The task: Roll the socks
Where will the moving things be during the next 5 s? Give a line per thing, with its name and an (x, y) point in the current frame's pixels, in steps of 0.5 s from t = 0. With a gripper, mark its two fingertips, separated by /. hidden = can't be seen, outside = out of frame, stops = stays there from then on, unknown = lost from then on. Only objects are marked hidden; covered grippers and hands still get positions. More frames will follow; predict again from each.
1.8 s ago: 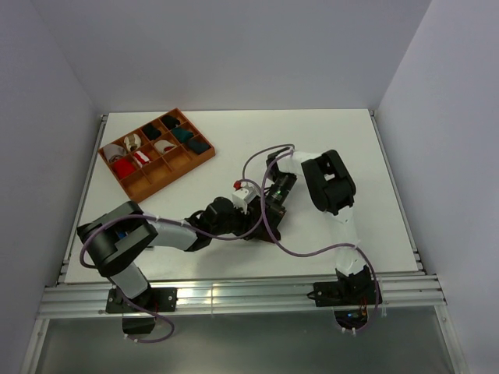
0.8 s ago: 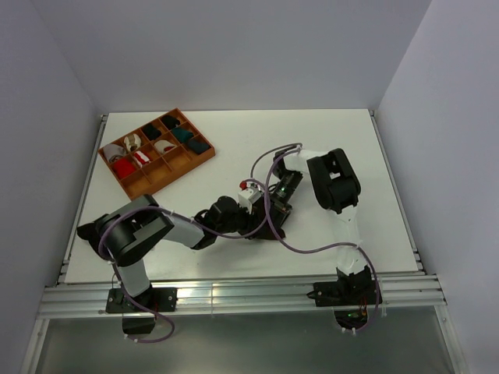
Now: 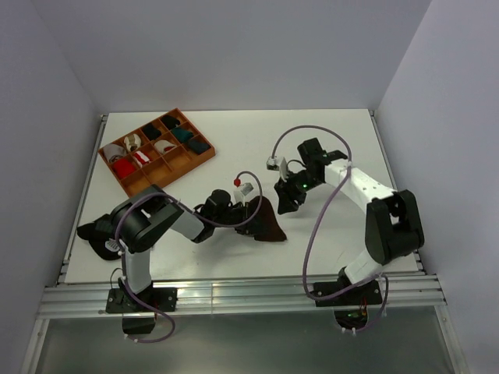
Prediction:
robot's left gripper: (266, 232)/(267, 232) (264, 236)/(265, 236) (262, 242)/(263, 241) (260, 242)/(261, 241) (244, 230)/(248, 229) (232, 220)/(237, 221) (241, 224)/(248, 230) (254, 232)/(260, 242) (256, 234)/(263, 247) (257, 234)/(262, 245) (263, 241)/(263, 241)
robot's right gripper: (278, 213)/(281, 205) (283, 238)/(283, 222) (272, 249)/(271, 231) (268, 248)/(268, 244) (269, 247)/(268, 243) (266, 236)/(266, 233) (267, 237)/(267, 235) (269, 238)/(269, 236) (270, 238)/(270, 236) stops

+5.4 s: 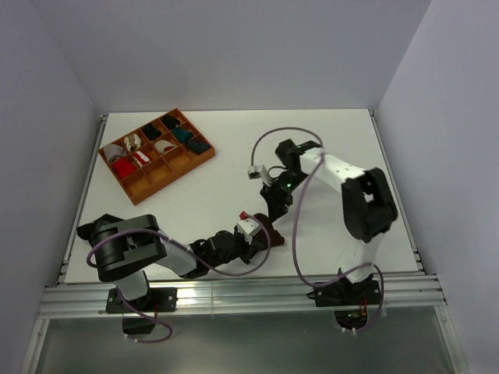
dark brown socks: (267, 231) (268, 235) (270, 237) (271, 237) (269, 235) (268, 235) (271, 233) (275, 233) (276, 233) (277, 234) (281, 231)
robot's left gripper: (264, 244)/(264, 244) (268, 246)/(268, 246) (268, 244)/(268, 244) (268, 244)/(268, 244) (264, 241)/(265, 240) (243, 220)/(246, 220) (245, 225)/(251, 229) (260, 228)/(267, 237) (266, 229)/(274, 240) (267, 235)/(272, 240) (277, 233)/(277, 233)
robot's right gripper: (270, 221)/(272, 215) (284, 223)/(286, 212) (281, 251)/(279, 231) (277, 253)/(274, 234) (273, 242)/(273, 239) (272, 239)/(272, 235) (272, 236)/(271, 234) (277, 242)/(277, 241) (277, 242)/(278, 241) (277, 243)/(278, 241) (281, 240)/(284, 234)

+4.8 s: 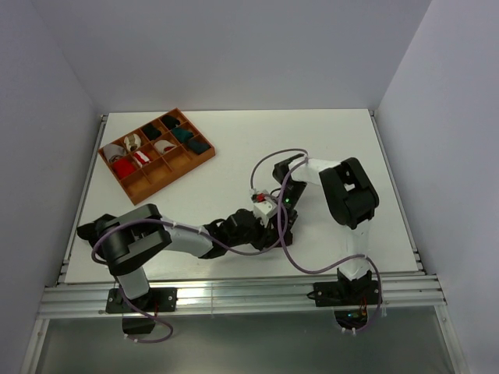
dark brown socks: (280, 233) (282, 228) (283, 225) (284, 224) (284, 223) (284, 223) (283, 223) (280, 225) (278, 225) (274, 222) (273, 220)
robot's left gripper: (275, 236)/(275, 236) (276, 230)/(276, 230) (276, 229)/(276, 229) (277, 227)/(277, 227) (278, 226)/(278, 226) (278, 226)/(278, 226) (278, 225)/(278, 225) (273, 222)/(277, 225) (245, 228)/(254, 225) (261, 232)/(268, 223) (267, 227)/(274, 212)
robot's right gripper: (280, 242)/(282, 239) (280, 235)/(285, 228) (279, 232)/(287, 225) (281, 229)/(289, 222) (283, 223)/(291, 215) (284, 225)/(292, 217) (286, 230)/(292, 226) (287, 231)/(289, 230) (284, 230)/(286, 229) (278, 225)/(281, 225) (275, 224)/(278, 223)

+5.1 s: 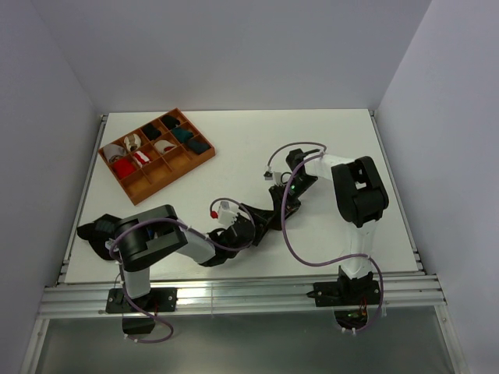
dark brown socks: (273, 220) (272, 221) (271, 223) (265, 219) (233, 187) (186, 135) (180, 155) stops
robot's left gripper: (267, 227)/(274, 212) (265, 225)/(269, 213) (268, 221)/(269, 217) (263, 218)/(263, 217) (235, 178)/(236, 176) (177, 131)/(178, 130) (176, 152)/(177, 150) (174, 156)/(175, 154) (178, 155)/(180, 153) (174, 158)/(180, 151) (170, 158)/(179, 149)
robot's right gripper: (275, 224)/(277, 223) (274, 225)/(276, 225) (275, 227)/(277, 226) (275, 224)/(281, 220) (295, 197)/(304, 192) (302, 192)/(312, 184) (303, 200)/(313, 193) (305, 200)/(314, 193) (306, 201)/(315, 193) (308, 205)/(317, 197) (308, 205)/(317, 198)

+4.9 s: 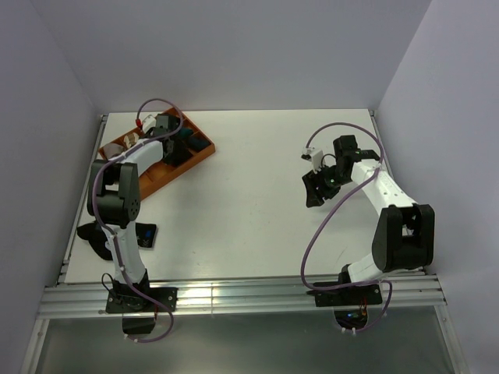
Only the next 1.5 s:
robot's left gripper: (171, 158)/(180, 150) (167, 152)/(177, 143) (200, 148)/(217, 144) (231, 180)/(249, 186)
robot's right gripper: (308, 205)/(317, 197) (307, 205)/(316, 198) (308, 197)/(320, 186) (313, 192)/(334, 176)

